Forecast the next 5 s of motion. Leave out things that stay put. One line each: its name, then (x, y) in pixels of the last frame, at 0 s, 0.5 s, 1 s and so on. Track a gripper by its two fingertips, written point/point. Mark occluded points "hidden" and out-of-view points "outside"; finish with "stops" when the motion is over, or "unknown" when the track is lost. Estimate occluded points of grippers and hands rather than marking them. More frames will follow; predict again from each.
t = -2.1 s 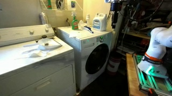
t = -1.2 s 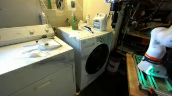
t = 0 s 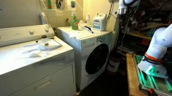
gripper: (120, 29)/(122, 30) (121, 32)/(122, 34) (121, 32)/(122, 34) (119, 34)/(120, 36) (118, 37)/(119, 39) (118, 37)/(119, 39) (115, 38)/(115, 40) (113, 39)/(113, 39) (112, 39)/(112, 39) (111, 40)/(111, 40) (110, 40)/(110, 40)

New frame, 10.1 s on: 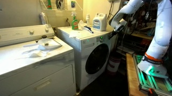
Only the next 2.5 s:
gripper: (109, 39)/(109, 39) (109, 39)/(109, 39) (109, 39)/(109, 39) (116, 43)/(116, 43) (117, 41)/(115, 42) (113, 35)/(111, 37)

